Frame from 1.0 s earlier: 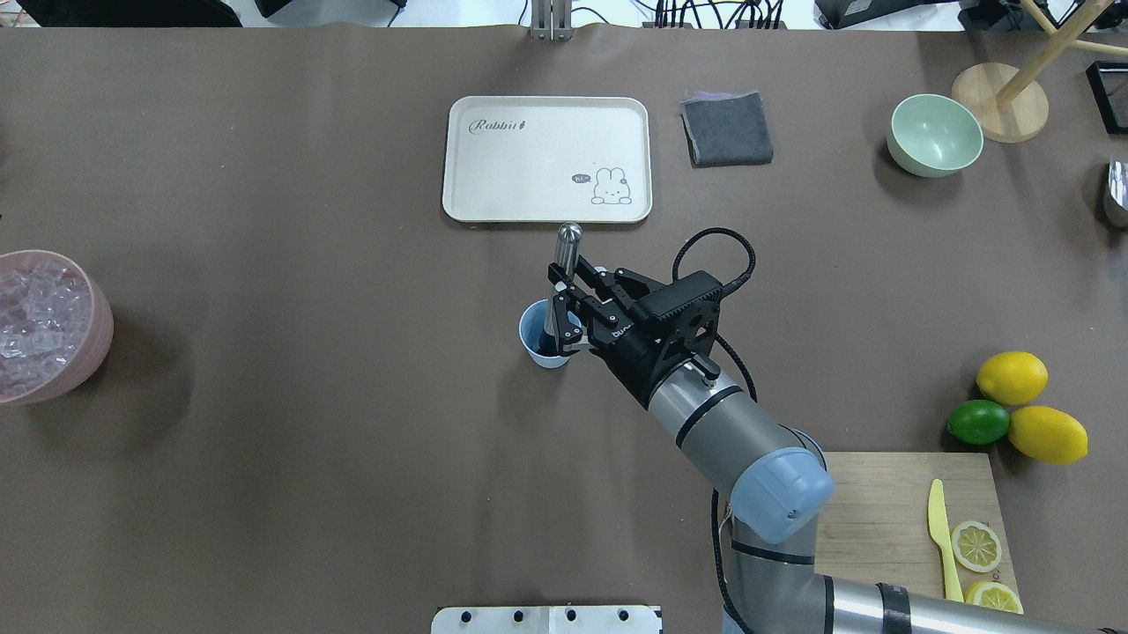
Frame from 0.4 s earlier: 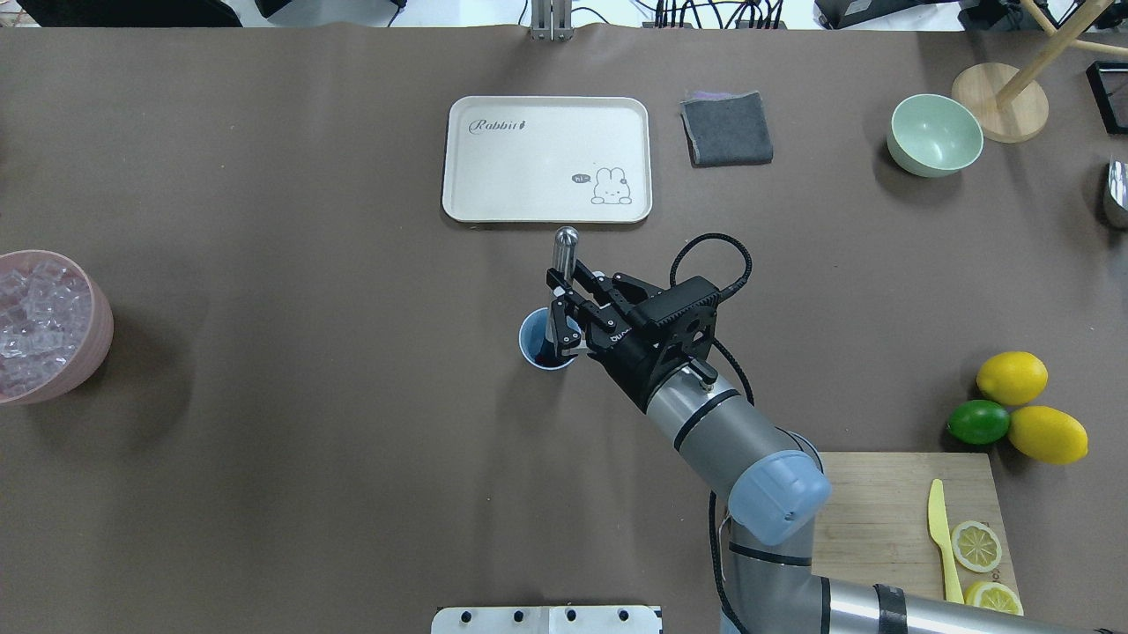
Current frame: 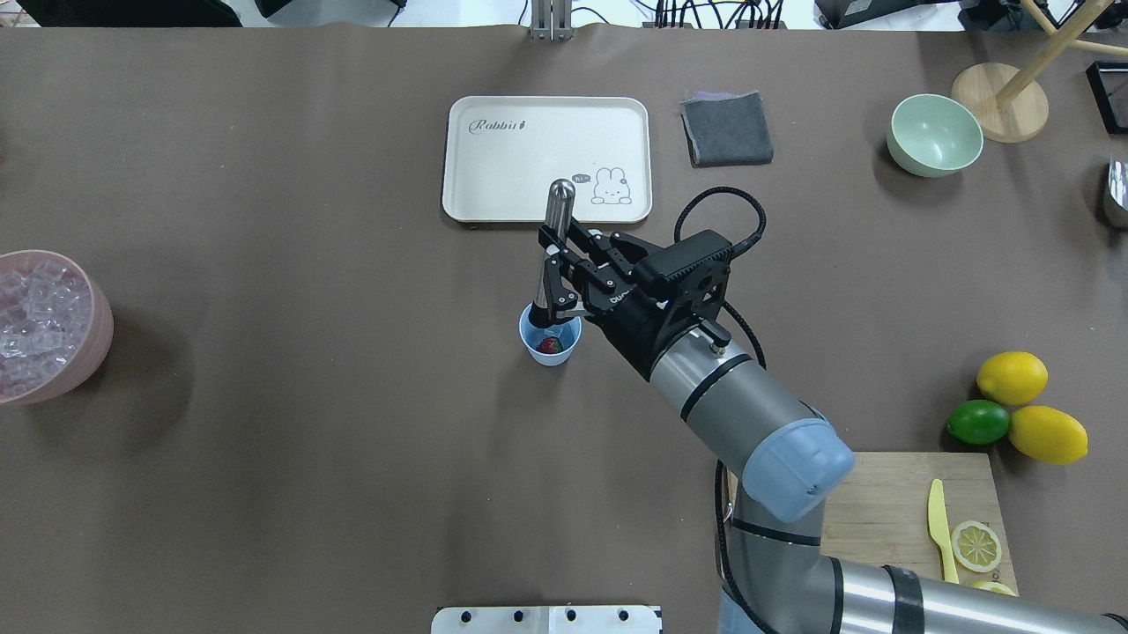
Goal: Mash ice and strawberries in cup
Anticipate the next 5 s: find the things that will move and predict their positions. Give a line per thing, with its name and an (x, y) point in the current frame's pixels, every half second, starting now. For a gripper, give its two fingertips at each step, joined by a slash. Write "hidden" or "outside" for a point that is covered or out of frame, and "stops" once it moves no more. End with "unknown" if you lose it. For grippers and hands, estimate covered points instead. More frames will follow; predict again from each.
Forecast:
steel muddler with black tip: (552, 255) (626, 217) (734, 229) (846, 247) (914, 262) (925, 273) (932, 283) stops
robot's right gripper: (544, 232)/(565, 223) (610, 190)/(631, 184) (761, 153)/(780, 150) (861, 199)/(881, 197) (888, 236)/(907, 234) (902, 251)/(921, 248) (908, 258)/(927, 256) (904, 259)/(936, 256) (917, 217)/(981, 215) (1039, 179)/(1103, 176) outside

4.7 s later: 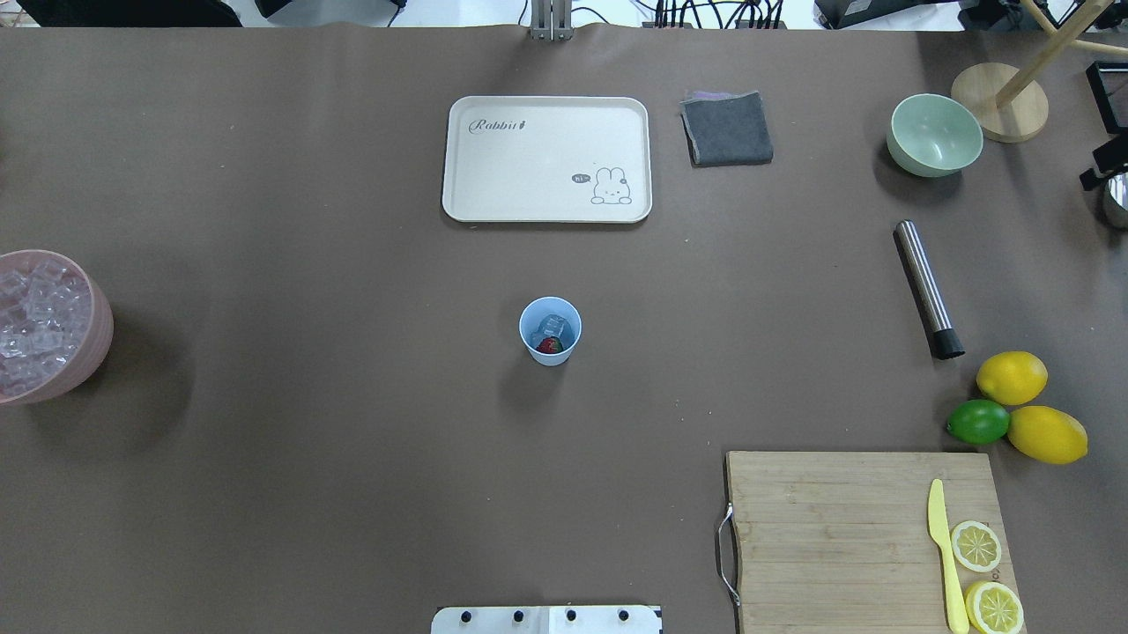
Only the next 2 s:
robot's right gripper: (1084, 188)/outside outside outside outside outside

